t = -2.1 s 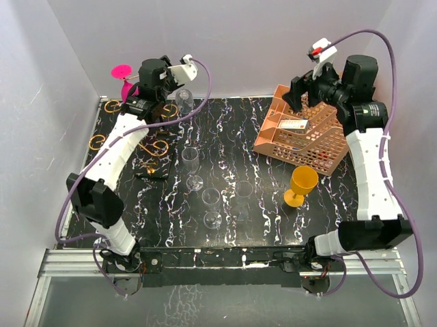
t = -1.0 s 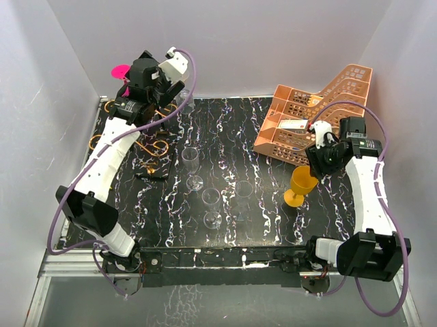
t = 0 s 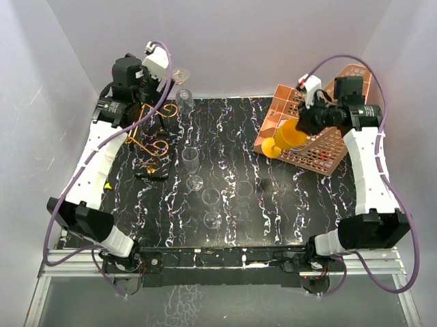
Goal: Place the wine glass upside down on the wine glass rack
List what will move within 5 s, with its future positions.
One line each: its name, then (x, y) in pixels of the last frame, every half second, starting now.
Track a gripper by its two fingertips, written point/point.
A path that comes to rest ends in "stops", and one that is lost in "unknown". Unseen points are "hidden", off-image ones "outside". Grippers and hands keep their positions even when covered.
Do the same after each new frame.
yellow plastic wine glass: (287, 136) (262, 93) (244, 73) (238, 76) (237, 79) (227, 82) (185, 66) (123, 56) (82, 73) (89, 98) (114, 106)
robot's left gripper: (134, 77)/(160, 92) (149, 81)/(175, 92) (191, 84)/(206, 86) (201, 85)/(210, 85) (206, 86)/(208, 86) (203, 86)/(204, 86) (171, 67)/(172, 68) (90, 53)/(91, 53) (41, 74)/(42, 74) (62, 88)/(63, 88) (95, 88)/(96, 89)
robot's right gripper: (296, 128)/(297, 127) (270, 80)/(271, 79) (262, 62)/(264, 61) (255, 68)/(256, 67) (254, 70)/(255, 69) (250, 78)/(257, 71) (260, 79)/(273, 67) (267, 80)/(281, 67) (266, 83)/(279, 71) (265, 85)/(279, 72) (265, 87)/(279, 74)

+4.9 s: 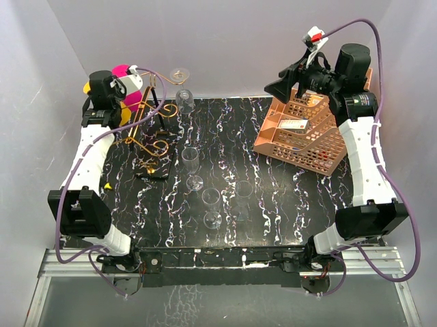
yellow plastic wine glass: (112, 106) (128, 106) (132, 114) (133, 117) (132, 119) (129, 120) (123, 120) (117, 121) (117, 121) (123, 120) (127, 121)
robot's left gripper: (94, 89)/(95, 90) (111, 87)/(111, 88) (117, 94)/(118, 95) (119, 99)/(119, 100) (117, 100)/(118, 101) (116, 100)/(117, 101) (113, 102)/(114, 103) (105, 102)/(105, 103) (102, 100)/(103, 101) (110, 100)/(111, 101) (114, 100)/(116, 102)

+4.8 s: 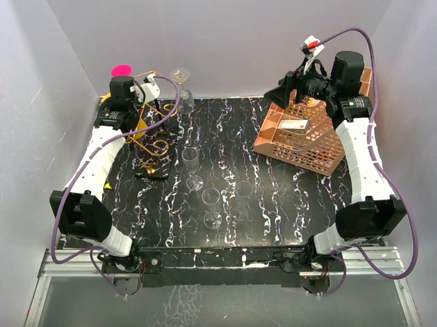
robot's left gripper: (113, 100)/(114, 101) (116, 100)/(119, 103) (118, 98)/(124, 104) (120, 95)/(129, 103) (116, 84)/(133, 96) (113, 83)/(139, 99) (108, 82)/(135, 97) (105, 80)/(133, 95) (100, 78)/(128, 93) stops
robot's right gripper: (265, 94)/(279, 82) (265, 95)/(279, 83) (265, 96)/(279, 84) (268, 96)/(284, 84) (270, 99)/(286, 86) (240, 141)/(248, 120) (242, 174)/(245, 153) (210, 164)/(214, 149) (186, 149)/(192, 139) (187, 151)/(191, 143) (193, 151)/(195, 147)

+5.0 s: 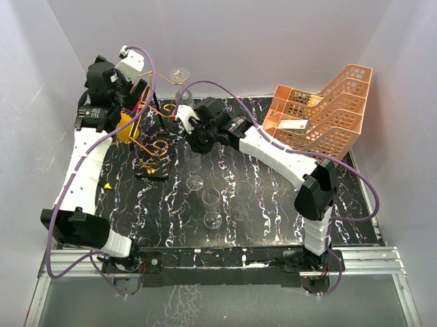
clear flute glass: (193, 166) (209, 133) (224, 100) (235, 71) (227, 67) (225, 69) (225, 69) (221, 72) (216, 77) (204, 90) (193, 102)
robot's left gripper: (99, 78)/(127, 92) (105, 76)/(134, 87) (141, 76)/(164, 81) (184, 84)/(199, 85) (191, 86)/(202, 83) (197, 86)/(202, 85) (197, 85)/(200, 83) (196, 83)/(196, 83) (183, 81)/(183, 80) (170, 71)/(171, 71) (174, 84)/(175, 85)
robot's right gripper: (193, 150)/(195, 147) (204, 139)/(205, 137) (243, 85)/(245, 84) (251, 55)/(253, 54) (247, 51)/(248, 50) (245, 53)/(246, 52) (247, 52)/(248, 51) (245, 55)/(246, 54) (242, 66)/(254, 58) (263, 65)/(285, 50) (274, 72)/(296, 60)

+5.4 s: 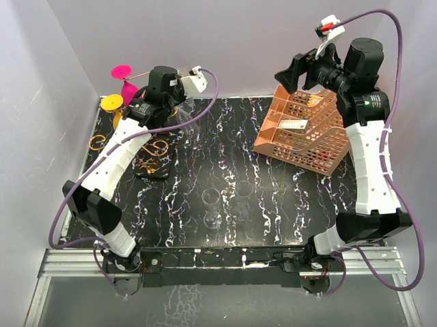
clear flute glass: (183, 114) (176, 123) (173, 128) (172, 131) (177, 132) (183, 133) (182, 134) (181, 135) (180, 136) (179, 132) (177, 131)
robot's left gripper: (165, 90)/(166, 91) (161, 96)/(162, 97) (158, 97)/(158, 98) (159, 100)/(159, 102) (163, 102)/(164, 103) (169, 102)/(169, 104) (170, 99)/(171, 100) (166, 101)/(166, 102) (165, 103)/(166, 105) (163, 104)/(164, 107) (161, 105)/(163, 109)
robot's right gripper: (276, 74)/(297, 62) (278, 76)/(298, 65) (278, 76)/(298, 65) (281, 77)/(301, 67) (282, 76)/(301, 66) stops

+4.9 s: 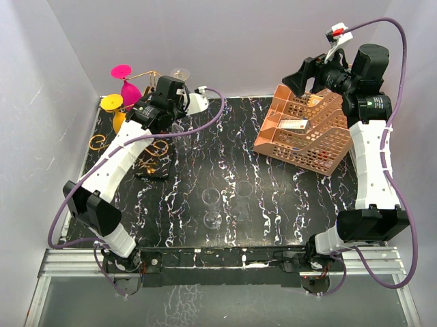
clear flute glass: (212, 207) (212, 207) (212, 207) (212, 207) (212, 207) (212, 207) (212, 207) (212, 207) (209, 189) (217, 146) (230, 119)
robot's left gripper: (162, 105)/(163, 109) (159, 104)/(161, 109) (155, 104)/(157, 110) (144, 103)/(149, 111) (124, 87)/(143, 106) (88, 78)/(120, 88) (82, 80)/(114, 87) (85, 81)/(116, 89) (87, 81)/(119, 88) (111, 79)/(140, 85) (144, 80)/(167, 88)
robot's right gripper: (284, 78)/(303, 69) (285, 78)/(305, 69) (288, 79)/(308, 70) (294, 77)/(315, 68) (281, 105)/(298, 90) (221, 172)/(221, 150) (204, 199)/(201, 181) (207, 195)/(206, 187) (204, 186)/(203, 184) (220, 132)/(221, 130) (245, 82)/(247, 81)

